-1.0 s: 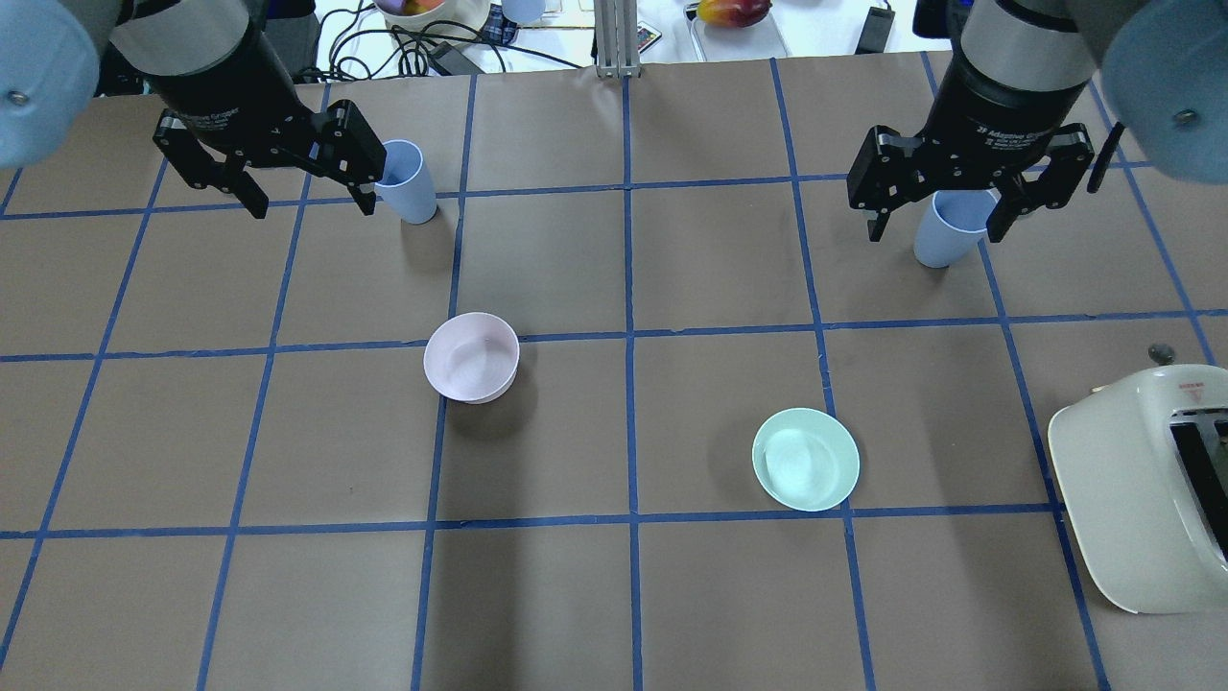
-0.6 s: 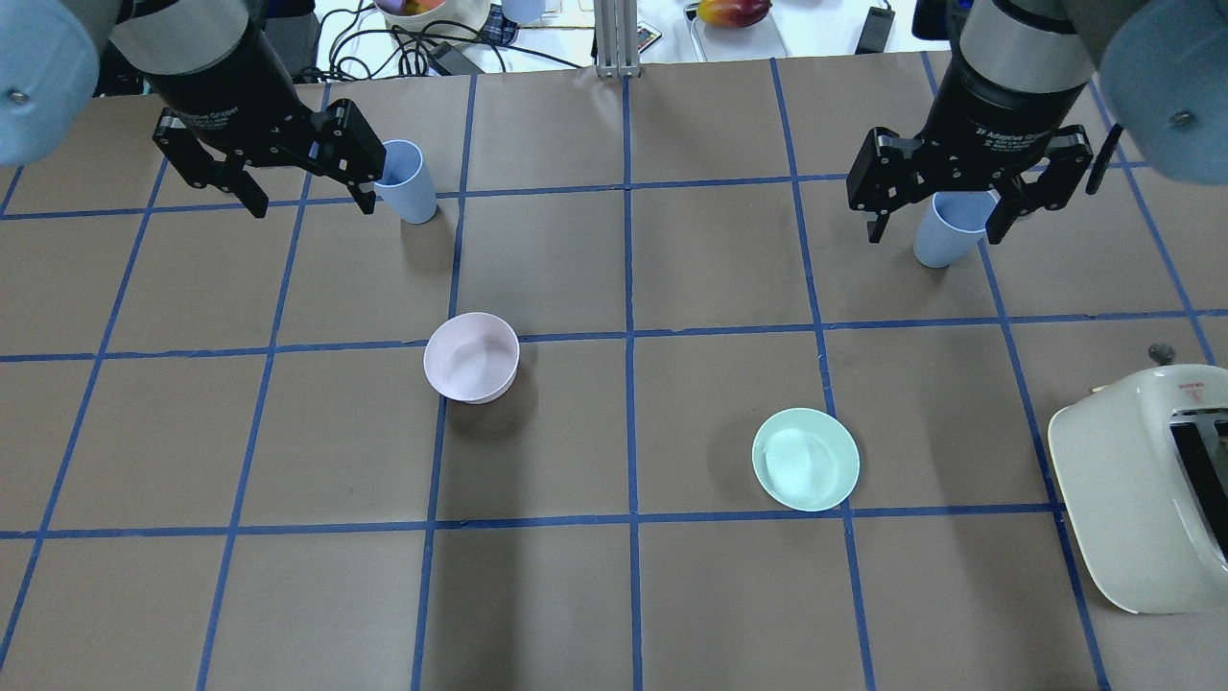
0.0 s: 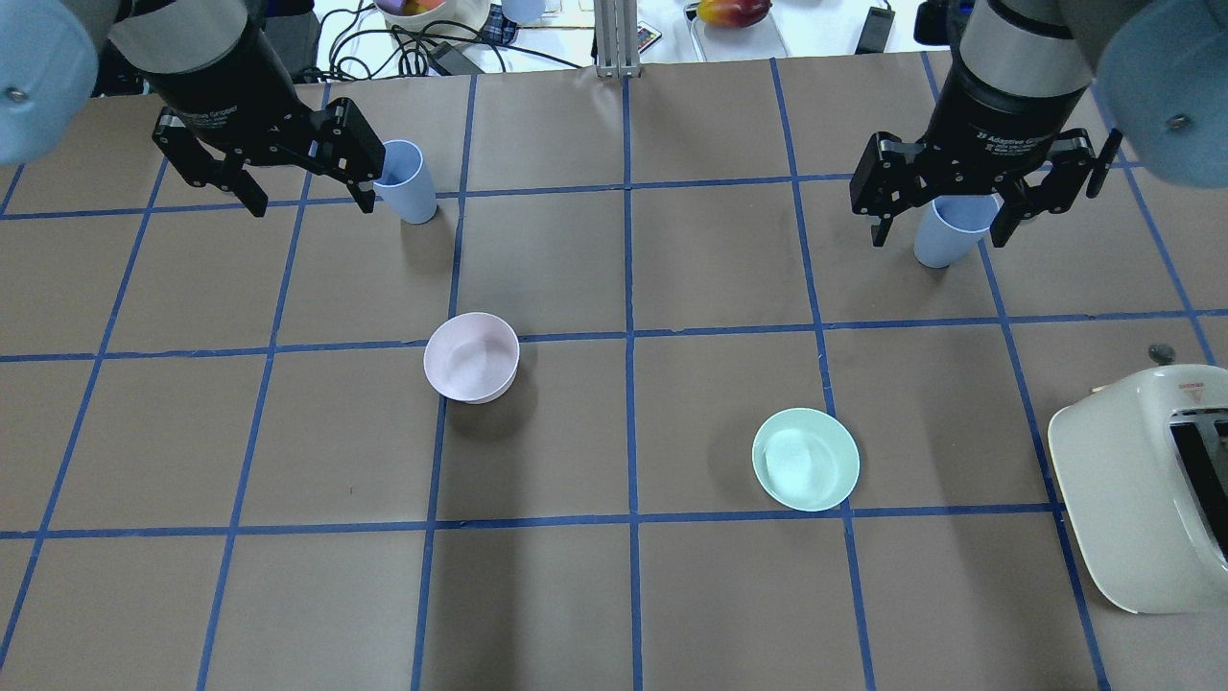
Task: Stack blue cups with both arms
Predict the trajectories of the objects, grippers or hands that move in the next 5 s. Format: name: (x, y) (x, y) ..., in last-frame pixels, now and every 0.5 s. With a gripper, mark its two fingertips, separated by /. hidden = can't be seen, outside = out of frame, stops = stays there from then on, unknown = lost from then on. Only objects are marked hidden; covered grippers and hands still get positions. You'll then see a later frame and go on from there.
blue cup: (405, 182) (405, 182) (405, 182) (405, 182) (426, 183) (515, 186) (592, 210) (637, 226) stops
blue cup: (954, 223) (954, 223) (954, 223) (954, 223) (954, 223) (954, 223) (954, 223) (954, 222) (962, 216) (971, 176) (877, 145)
robot's left gripper: (268, 209)/(367, 205) (288, 169)/(380, 164) (363, 132)/(435, 128) (388, 161)/(451, 159) (417, 177)/(430, 177) (516, 169)/(519, 169) (639, 206)/(642, 206) (644, 208)/(662, 206) (567, 152)/(639, 139) (442, 122)/(532, 107) (358, 189)/(456, 179)
robot's right gripper: (879, 239)/(988, 240) (885, 236)/(994, 237) (910, 222)/(1018, 227) (984, 188)/(1082, 195) (992, 170)/(1073, 169) (971, 191)/(1044, 189) (959, 216)/(1029, 215) (961, 226)/(1016, 225) (987, 221)/(991, 221) (997, 181)/(1000, 181) (906, 146)/(909, 146)

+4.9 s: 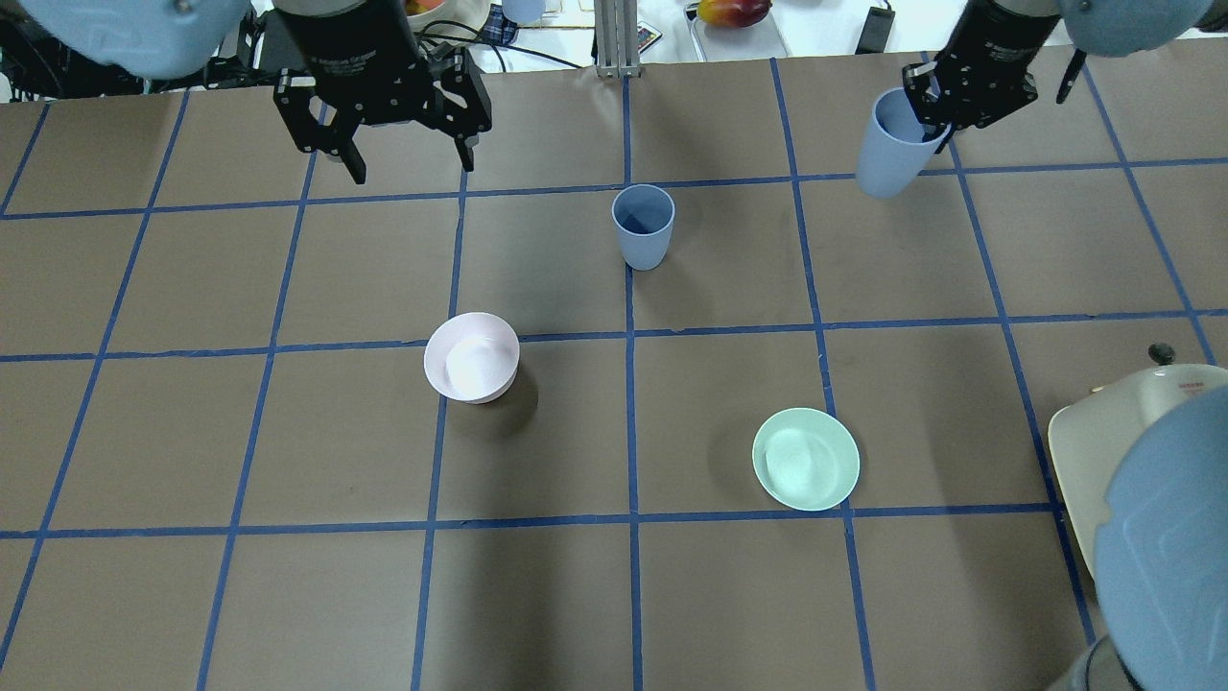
blue cup: (898, 142) (768, 162) (677, 179) (648, 183) (643, 186) (646, 191) stops
robot's left gripper: (367, 178)/(465, 166) (329, 203)/(426, 198) (321, 194)/(416, 186) stops
robot's right gripper: (926, 148)/(930, 149) (781, 163)/(785, 164) (709, 191)/(713, 192) (674, 191)/(678, 192) (672, 197)/(675, 198) (674, 197)/(678, 198) (664, 189)/(687, 194) (689, 153)/(767, 169) (778, 179)/(867, 188) (861, 253)/(961, 253) (875, 263)/(980, 262)

